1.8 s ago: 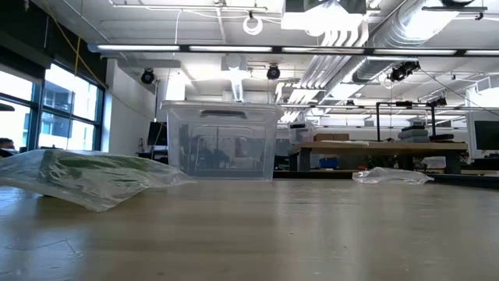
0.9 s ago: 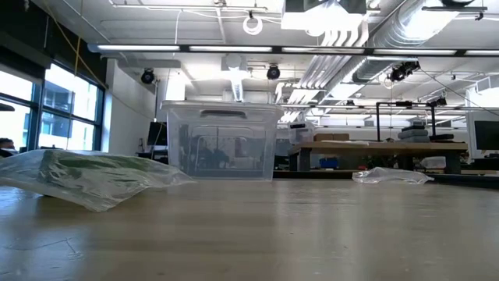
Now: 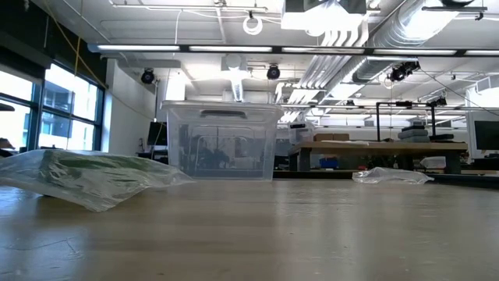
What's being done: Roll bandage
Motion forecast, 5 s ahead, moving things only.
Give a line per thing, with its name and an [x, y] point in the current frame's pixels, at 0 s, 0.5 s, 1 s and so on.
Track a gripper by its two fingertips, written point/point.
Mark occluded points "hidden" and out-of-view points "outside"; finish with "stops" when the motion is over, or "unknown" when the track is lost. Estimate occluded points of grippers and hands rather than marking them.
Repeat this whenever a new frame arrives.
green bandage roll: hidden hidden [456, 61] [393, 145] [379, 155] [377, 155] hidden hidden hidden hidden hidden
robot's left gripper: outside outside outside [356, 101]/[357, 100] [346, 114]/[347, 114] [346, 115]/[347, 114] [341, 122]/[343, 121] [401, 22]/[403, 18] outside outside outside
robot's right gripper: outside outside outside outside outside/[463, 208] [442, 234]/[423, 221] outside outside outside outside outside

